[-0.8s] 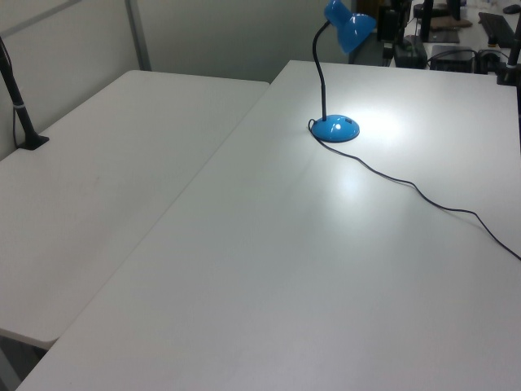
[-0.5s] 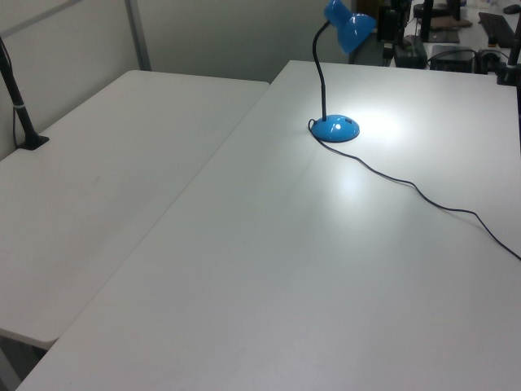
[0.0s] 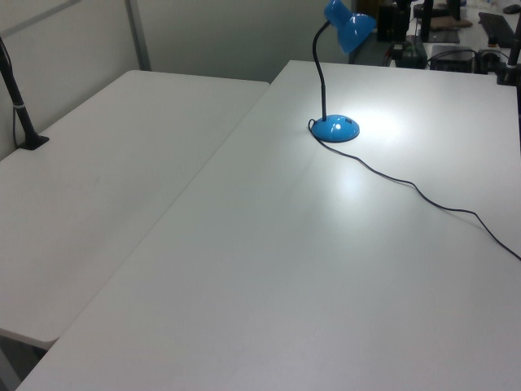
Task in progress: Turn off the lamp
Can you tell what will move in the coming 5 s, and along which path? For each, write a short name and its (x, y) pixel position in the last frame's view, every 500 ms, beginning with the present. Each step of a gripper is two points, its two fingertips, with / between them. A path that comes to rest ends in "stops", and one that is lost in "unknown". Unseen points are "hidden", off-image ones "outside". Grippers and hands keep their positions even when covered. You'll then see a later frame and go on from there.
gripper: (398, 46)/(397, 60) (409, 53)/(415, 67) (399, 93)/(399, 98) (376, 111)/(376, 111) (367, 120)/(367, 120) (357, 117)/(357, 117) (353, 118)/(353, 118) (353, 121)/(353, 122) stops

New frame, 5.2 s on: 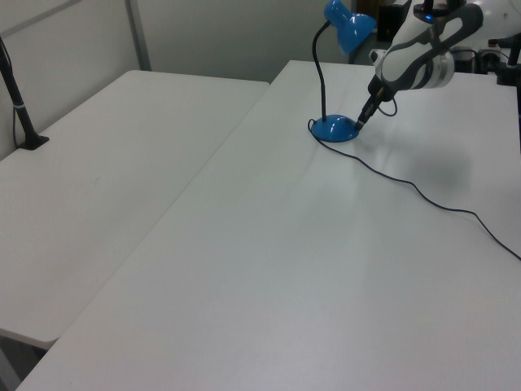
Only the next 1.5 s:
gripper: (358, 129)/(358, 129) (391, 113)/(390, 117) (410, 62)/(408, 72) (404, 29)/(397, 40)

